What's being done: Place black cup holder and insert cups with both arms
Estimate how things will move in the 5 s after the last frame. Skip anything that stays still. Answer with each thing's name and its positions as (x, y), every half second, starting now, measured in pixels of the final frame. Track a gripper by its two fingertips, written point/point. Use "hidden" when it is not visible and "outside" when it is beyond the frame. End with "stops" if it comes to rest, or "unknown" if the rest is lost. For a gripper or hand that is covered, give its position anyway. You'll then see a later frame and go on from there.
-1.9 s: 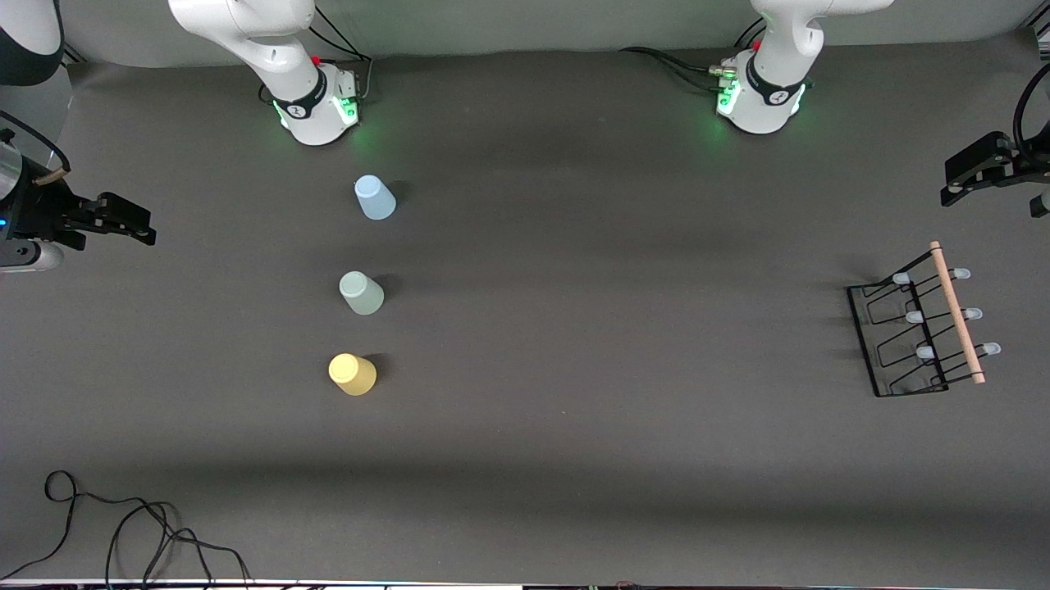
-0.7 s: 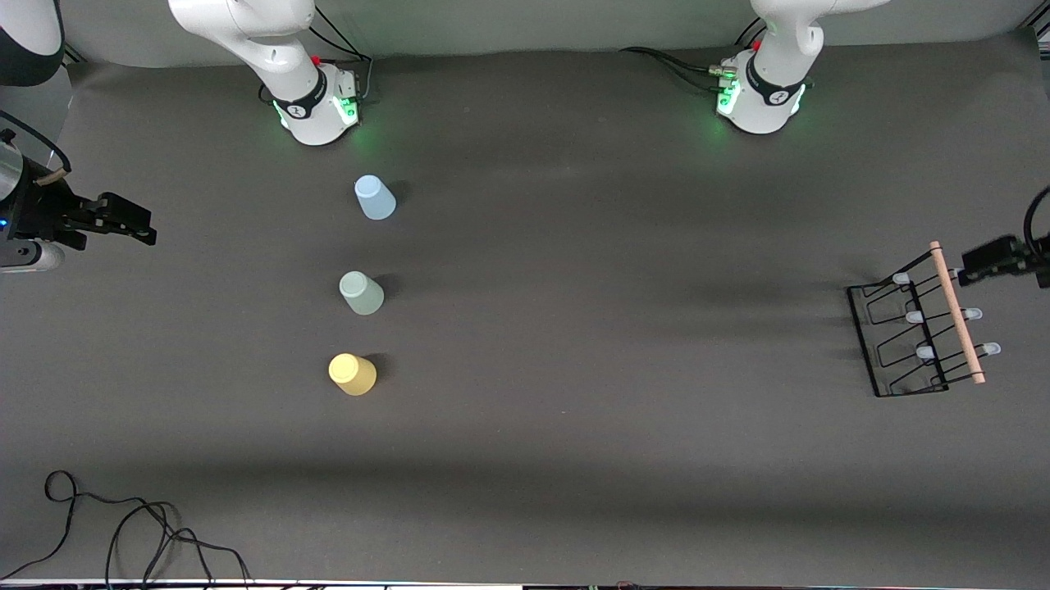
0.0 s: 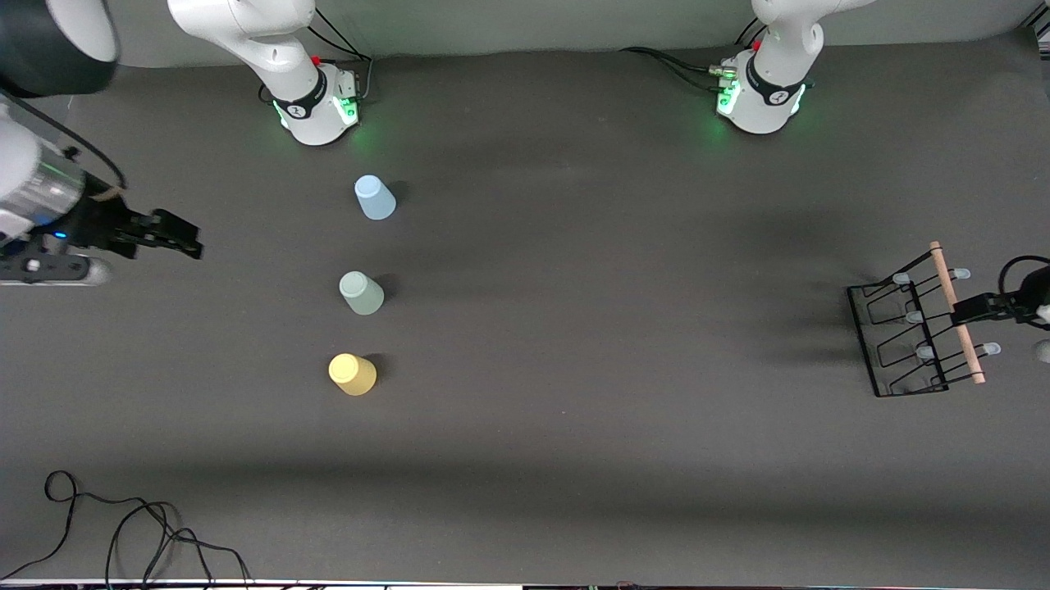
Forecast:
black wire cup holder with wooden handle: (922, 325) (922, 325) (927, 326) (921, 332) (799, 325) (665, 297) (571, 277) (523, 265) (506, 262) stops
robot's left gripper: (957, 320)/(1017, 317) (937, 312)/(974, 309) (946, 309)/(955, 309) (952, 311)/(963, 313) (817, 305)/(827, 307) (671, 266)/(681, 266) (559, 247)/(567, 247) (506, 233)/(514, 233) (497, 234)/(504, 234) (485, 241)/(499, 241) (469, 240)/(521, 240)
robot's right gripper: (135, 252)/(196, 252) (231, 265)/(284, 268) (279, 271)/(325, 273) (309, 279)/(349, 282) (339, 285)/(376, 289) stops

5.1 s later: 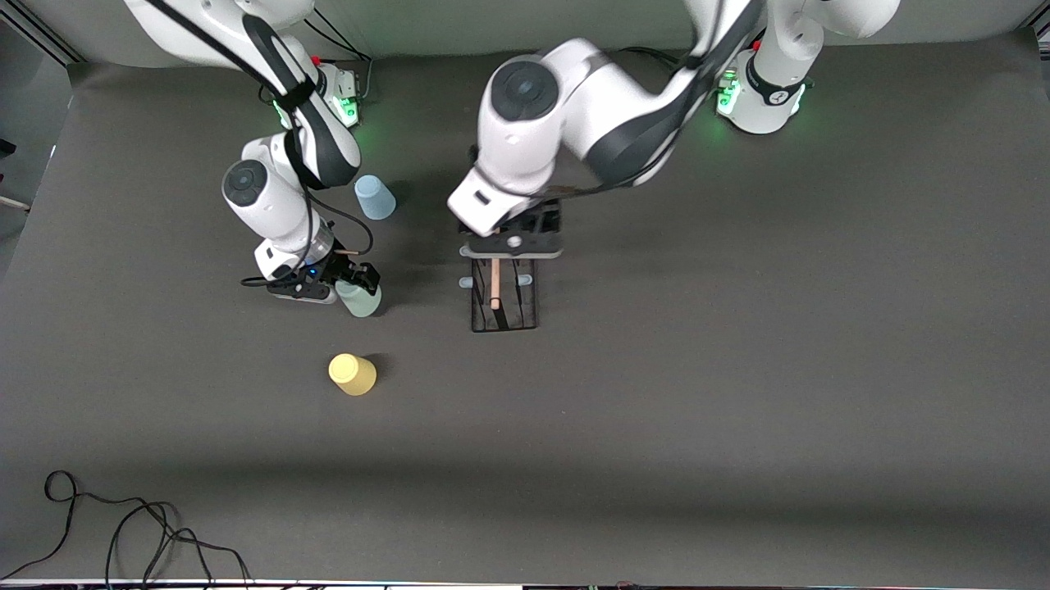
pale green cup: (358, 293) (360, 269) (384, 246) (415, 220) (440, 217) (461, 218) (468, 228) stops
yellow cup: (351, 374) (351, 374) (351, 374) (351, 374) (351, 374) (351, 374) (351, 374) (351, 374) (351, 374) (351, 374) (370, 352)
robot's left gripper: (480, 237)/(534, 237) (611, 253)/(671, 246) (724, 283)/(787, 275) (839, 260)/(912, 262) (895, 229)/(969, 230) (912, 227)/(985, 225) (919, 237)/(992, 234) stops
robot's right gripper: (344, 288)/(372, 291) (349, 257)/(379, 262) (359, 250)/(389, 257) (418, 181)/(450, 190) (437, 178)/(468, 188) (448, 206)/(477, 216) (444, 206)/(484, 221) (384, 245)/(429, 255) (304, 328)/(348, 336) (314, 367)/(355, 377) (330, 367)/(369, 377)

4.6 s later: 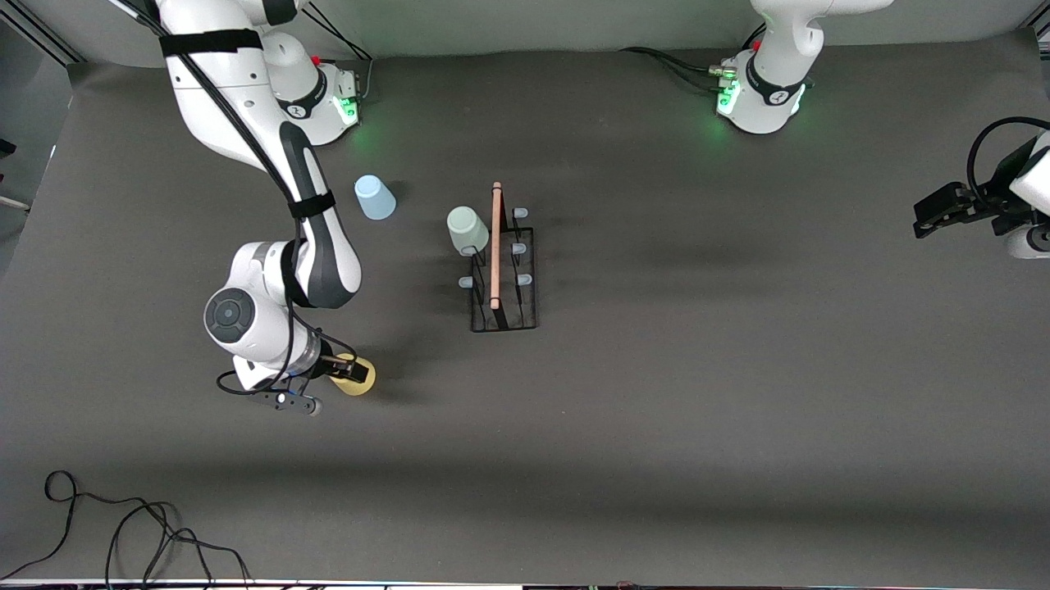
yellow cup: (351, 374) (375, 347) (398, 320) (423, 297) (454, 288) (463, 288) (467, 290) stops
robot's left gripper: (920, 231)/(993, 229) (921, 232)/(994, 229) (921, 232)/(994, 229) (921, 231)/(994, 228) (920, 230)/(992, 228) (921, 222)/(994, 219) (909, 221)/(980, 220) (898, 220)/(970, 220) (895, 220)/(968, 221) (900, 231)/(974, 232) (902, 232)/(975, 232)
robot's right gripper: (318, 368)/(358, 378) (331, 367)/(369, 376) (345, 348)/(375, 354) (424, 278)/(456, 287) (443, 277)/(474, 286) (438, 275)/(477, 287) (339, 259)/(389, 271) (193, 235)/(251, 241) (156, 233)/(217, 241) (138, 237)/(199, 243) (122, 232)/(184, 237)

